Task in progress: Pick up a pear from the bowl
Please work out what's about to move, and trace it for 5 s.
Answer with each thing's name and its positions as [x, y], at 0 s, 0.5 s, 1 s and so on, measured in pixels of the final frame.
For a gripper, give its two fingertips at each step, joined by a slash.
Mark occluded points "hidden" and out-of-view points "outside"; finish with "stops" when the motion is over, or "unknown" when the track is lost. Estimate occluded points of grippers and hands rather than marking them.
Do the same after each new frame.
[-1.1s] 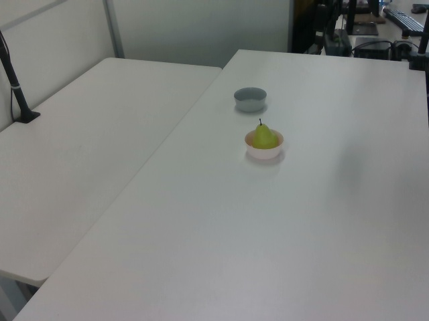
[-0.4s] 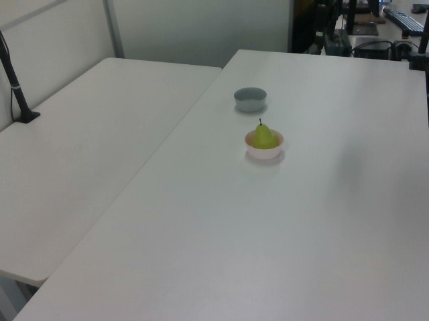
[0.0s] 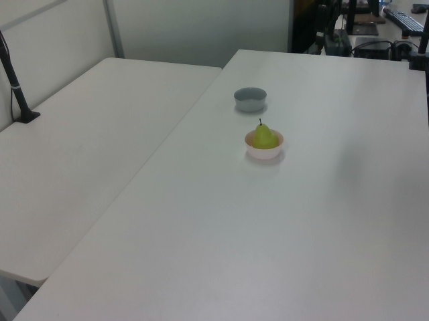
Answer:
green pear: [265, 138] [265, 138] [265, 138] [265, 138] [265, 138] [265, 138] [265, 138] [263, 138] [261, 135] [263, 125] [273, 101]
black robot gripper: [318, 45]/[320, 36] [317, 61]/[319, 50] [296, 87]/[298, 74] [278, 111]/[281, 98] [269, 126]/[273, 112] [265, 137]/[268, 123] [265, 143]/[267, 130] [263, 143]/[265, 132] [261, 136]/[264, 127] [263, 123]/[266, 115] [273, 99]/[276, 92]

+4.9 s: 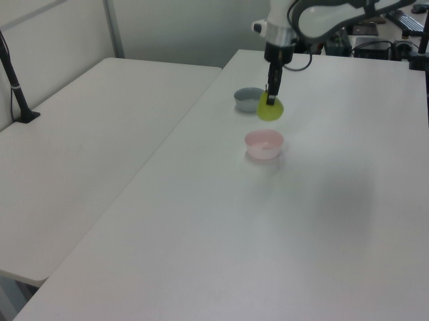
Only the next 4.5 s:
green pear: [269, 107] [290, 78] [306, 73] [317, 83] [322, 95] [321, 100] stops
black robot gripper: [270, 104]/[273, 97] [290, 75]/[293, 69] [307, 70]/[309, 64] [318, 80]/[319, 74] [324, 93]/[325, 87] [323, 98]/[324, 92] [325, 87]/[325, 78] [325, 55]/[326, 47] [320, 41]/[322, 33] [318, 45]/[320, 36]

